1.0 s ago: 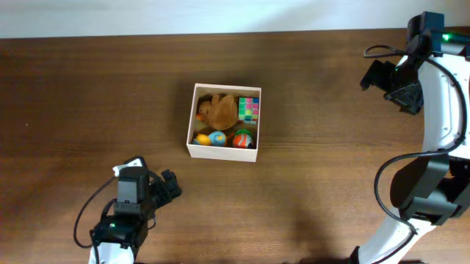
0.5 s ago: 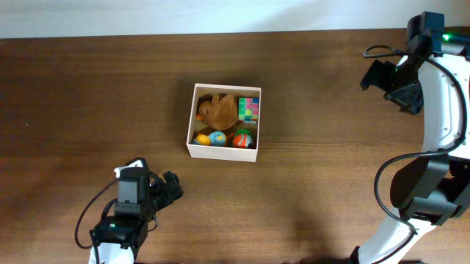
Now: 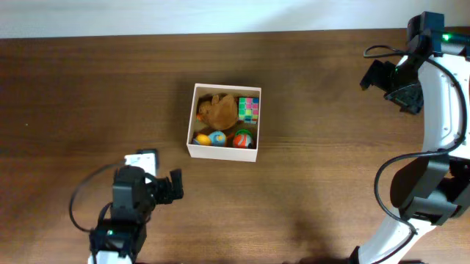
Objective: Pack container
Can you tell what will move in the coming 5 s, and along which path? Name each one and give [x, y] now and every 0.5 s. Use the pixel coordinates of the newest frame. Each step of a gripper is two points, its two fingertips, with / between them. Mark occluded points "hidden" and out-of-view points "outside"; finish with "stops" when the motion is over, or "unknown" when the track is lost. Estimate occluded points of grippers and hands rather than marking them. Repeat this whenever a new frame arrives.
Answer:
robot's left gripper: [145, 172]/[179, 171] [142, 164]/[179, 173] [134, 168]/[172, 173] [128, 167]/[168, 171] stops
robot's right gripper: [364, 89]/[397, 107] [364, 89]/[397, 107] [364, 89]/[397, 107] [364, 89]/[397, 107] [364, 89]/[397, 107] [364, 89]/[397, 107] [355, 76]/[392, 94] [328, 149]/[369, 158] [338, 138]/[383, 131] [325, 170]/[365, 159] [319, 176]/[357, 165]

